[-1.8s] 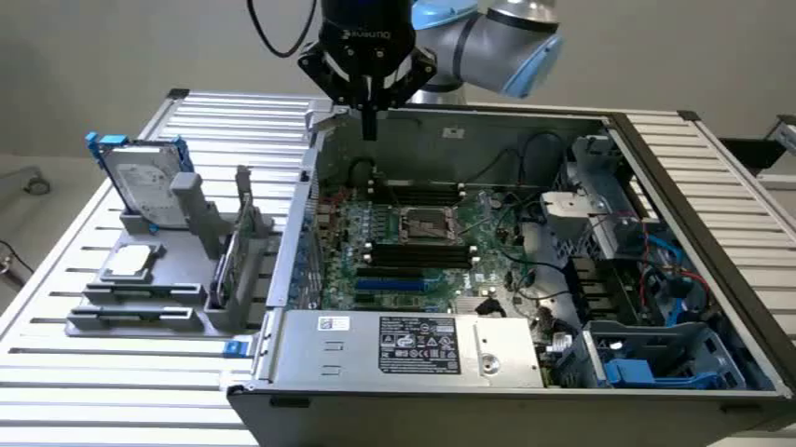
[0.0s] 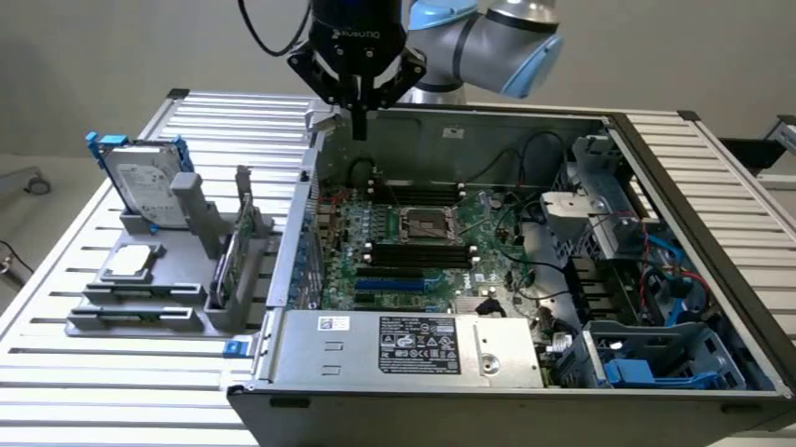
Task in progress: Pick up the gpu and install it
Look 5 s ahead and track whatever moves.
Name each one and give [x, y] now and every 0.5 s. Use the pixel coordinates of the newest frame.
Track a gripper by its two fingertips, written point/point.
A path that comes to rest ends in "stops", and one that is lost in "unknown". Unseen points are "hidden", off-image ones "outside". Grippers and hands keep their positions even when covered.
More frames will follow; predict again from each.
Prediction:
gripper: [361, 134]/[360, 134] [337, 134]/[336, 134] [312, 134]/[312, 134] [291, 136]/[290, 136] [270, 137]/[269, 137] [248, 139]/[247, 139] [226, 140]/[225, 140] [204, 140]/[204, 140] [200, 143]/[199, 143] [206, 145]/[205, 145] [213, 147]/[212, 147]

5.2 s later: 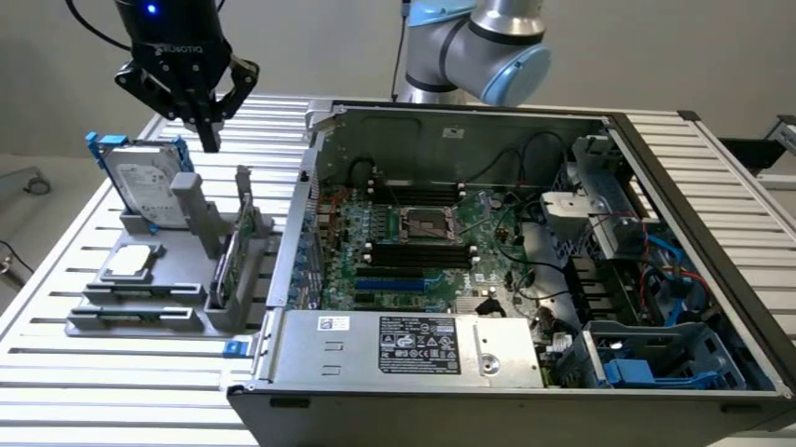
gripper: [213, 148]/[213, 148] [213, 148]/[213, 148] [213, 148]/[213, 148] [213, 148]/[213, 148] [218, 148]/[208, 149] [226, 149]/[201, 150] [227, 159]/[202, 159] [227, 168]/[202, 169] [228, 178]/[203, 178] [228, 187]/[204, 188] [229, 196]/[205, 197]

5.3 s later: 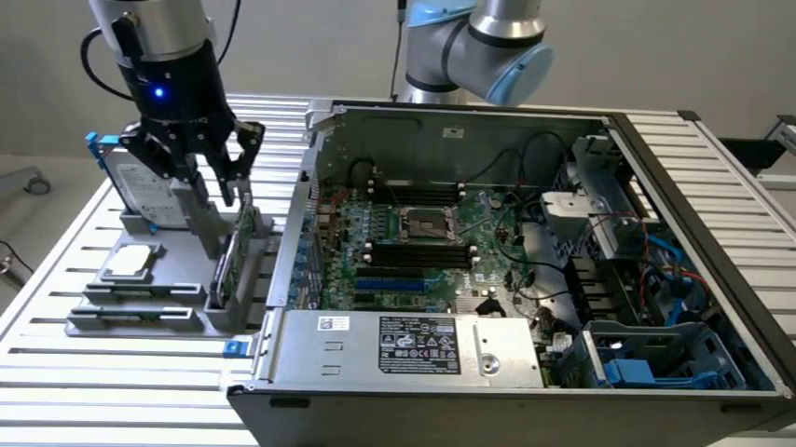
gripper: [230, 201]/[206, 202] [231, 209]/[207, 210] [232, 218]/[208, 218] [233, 225]/[209, 225] [234, 232]/[211, 232] [236, 237]/[213, 237] [238, 242]/[215, 241] [240, 246]/[218, 245] stops

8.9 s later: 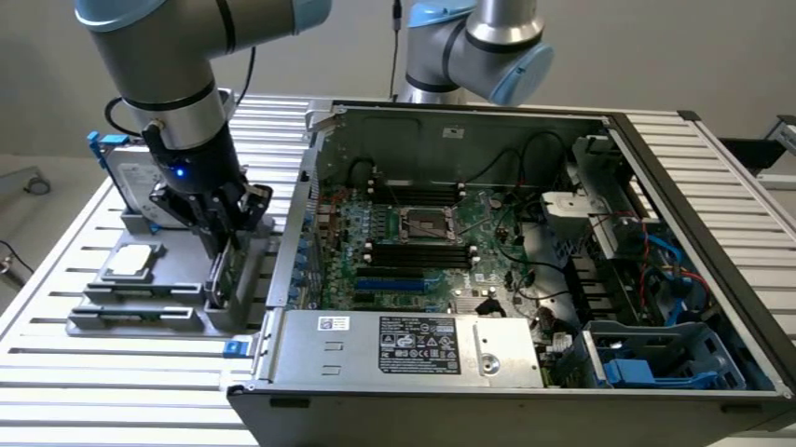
graphics card: [230, 255] [229, 252] [227, 249] [226, 247] [223, 240] [218, 229] [214, 219] [212, 205] [220, 192] [236, 179] [252, 166]
gripper: [238, 243]/[225, 243] [238, 242]/[224, 241] [237, 239]/[223, 238] [235, 235]/[222, 234] [233, 227]/[219, 226] [228, 214]/[214, 214] [223, 201]/[208, 200] [221, 186]/[206, 185] [229, 171]/[213, 170] [245, 155]/[228, 153] [262, 140]/[245, 139]

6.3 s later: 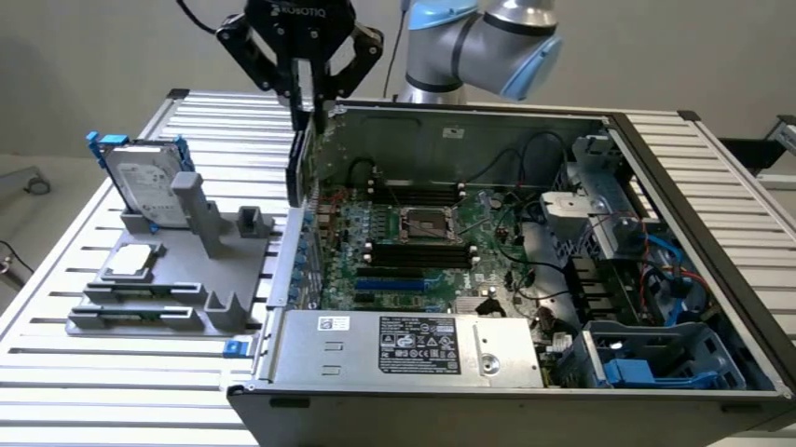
graphics card: [301, 153] [326, 155] [351, 158] [377, 161] [400, 164] [415, 170] [425, 173] [433, 176] [441, 179] stops
gripper: [318, 127]/[300, 125] [341, 127]/[323, 125] [364, 128]/[346, 127] [387, 134]/[370, 133] [408, 143]/[392, 142] [422, 149]/[405, 148] [430, 151]/[414, 150] [437, 154]/[421, 153] [445, 156]/[429, 156] stops

